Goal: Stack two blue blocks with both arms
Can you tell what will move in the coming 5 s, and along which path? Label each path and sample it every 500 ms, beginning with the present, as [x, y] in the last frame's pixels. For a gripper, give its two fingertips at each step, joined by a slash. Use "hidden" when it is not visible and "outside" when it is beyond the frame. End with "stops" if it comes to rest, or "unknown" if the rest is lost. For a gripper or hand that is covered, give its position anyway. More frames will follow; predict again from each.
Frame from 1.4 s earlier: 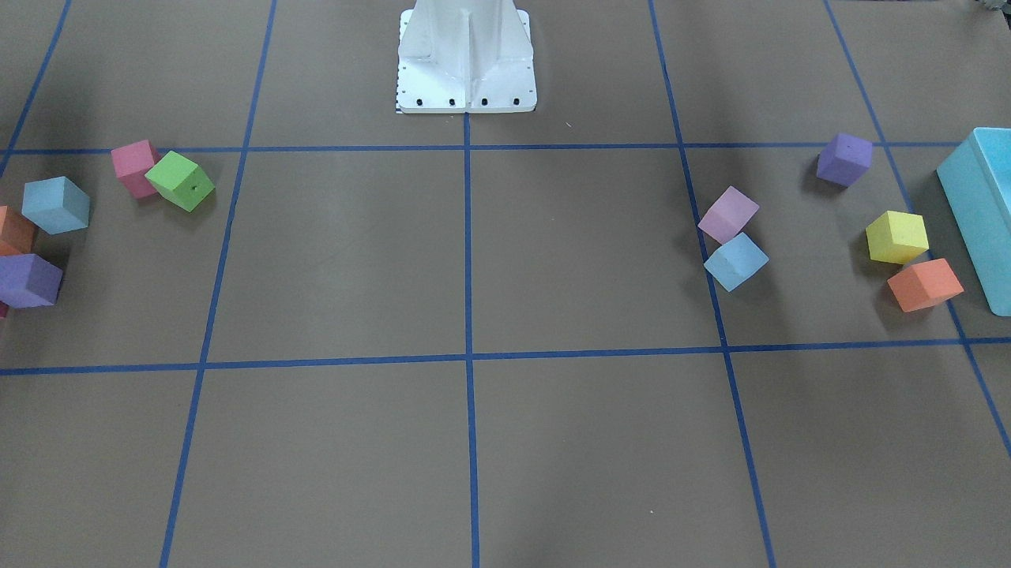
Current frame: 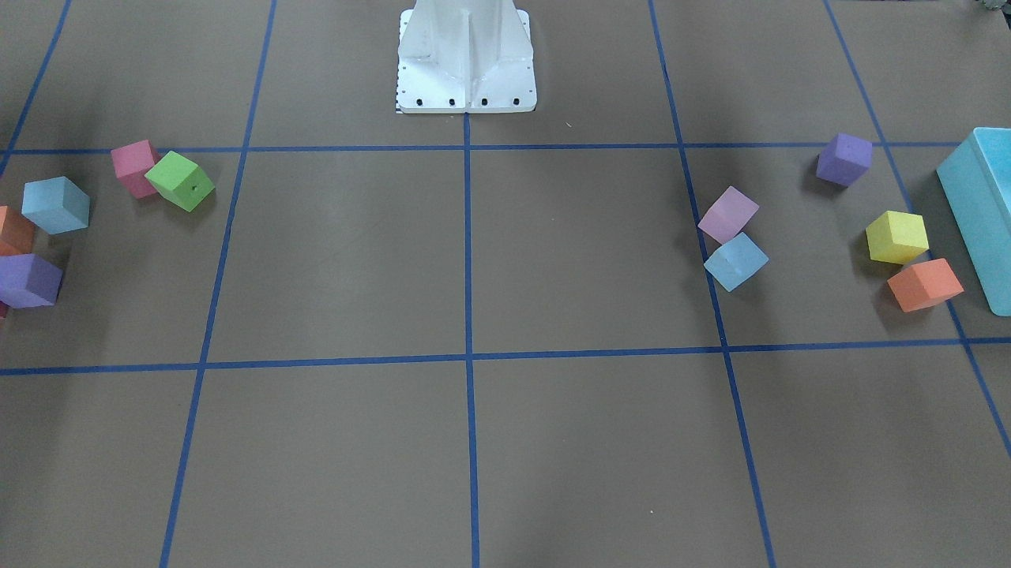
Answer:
light blue block: [55, 205] [55, 205] [55, 205] [55, 205] [55, 205] [56, 204] [64, 195] [120, 224] [181, 251] [293, 254] [405, 257]
robot's right gripper: outside [48, 185]/outside [61, 194]/[2, 201] [74, 192]/[16, 198] [82, 193]/[24, 200] [88, 197]/[43, 203] [91, 186]/[58, 193] [87, 189]/[55, 201] [222, 239]/[186, 249] [404, 248]/[367, 250] [486, 257]/[454, 257]

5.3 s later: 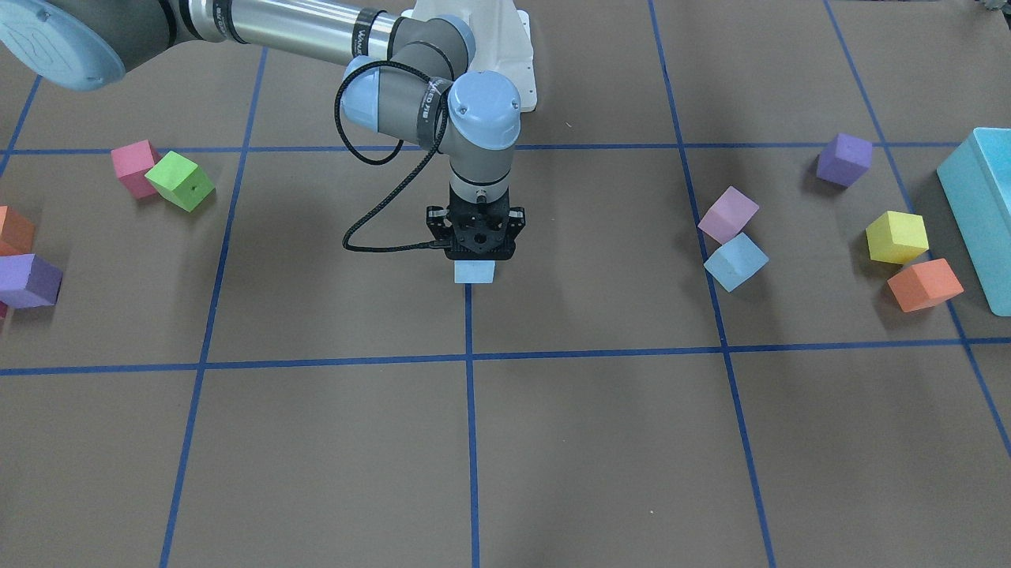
robot's left gripper: outside outside outside outside outside outside outside/[966, 235] [914, 255]/[860, 253] [836, 248]/[792, 263] [759, 246]/[721, 269] [758, 243]/[718, 266]
robot's right gripper: [491, 255]/[459, 255] [488, 254]/[457, 254] [486, 257]/[455, 258] [494, 253]/[453, 254] [497, 234]/[437, 236] [376, 266]/[303, 272] [127, 272]/[41, 289] outside outside outside outside

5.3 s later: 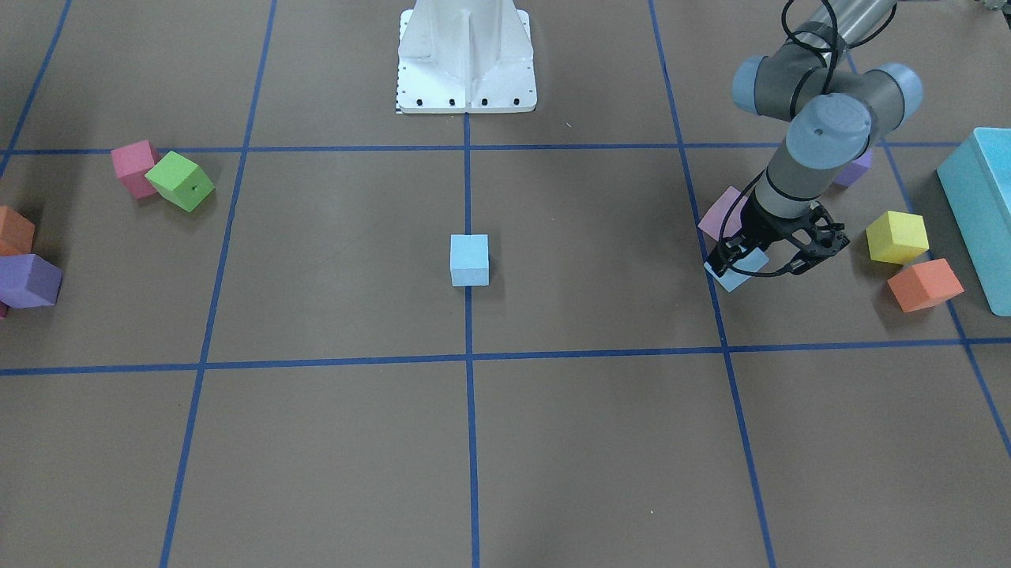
light blue block: [736, 262] [736, 262] [713, 260] [666, 257] [563, 249] [496, 252] [474, 252] [470, 244] stops
robot's left gripper: [758, 250]/[717, 273] [756, 262]/[714, 283] [744, 265]/[715, 276] [675, 262]/[642, 272] [567, 256]/[530, 255] [507, 269]/[470, 267] [492, 264]/[456, 260] [488, 257]/[453, 253] stops

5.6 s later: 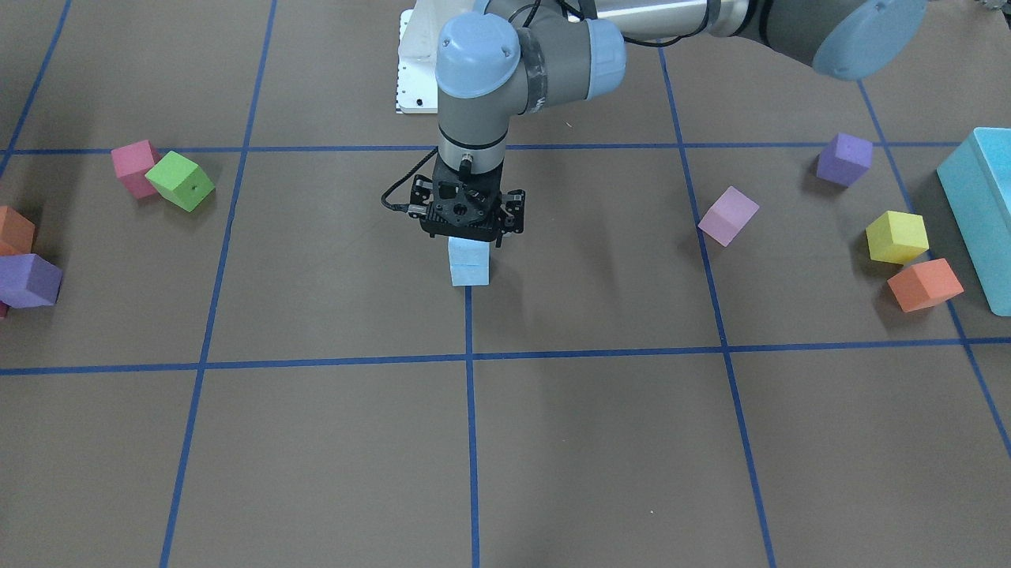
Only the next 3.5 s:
robot's left gripper: [496, 246]/[436, 236] [599, 255]/[534, 246] [830, 272]/[763, 257] outside/[976, 223] outside outside/[1009, 183] stops

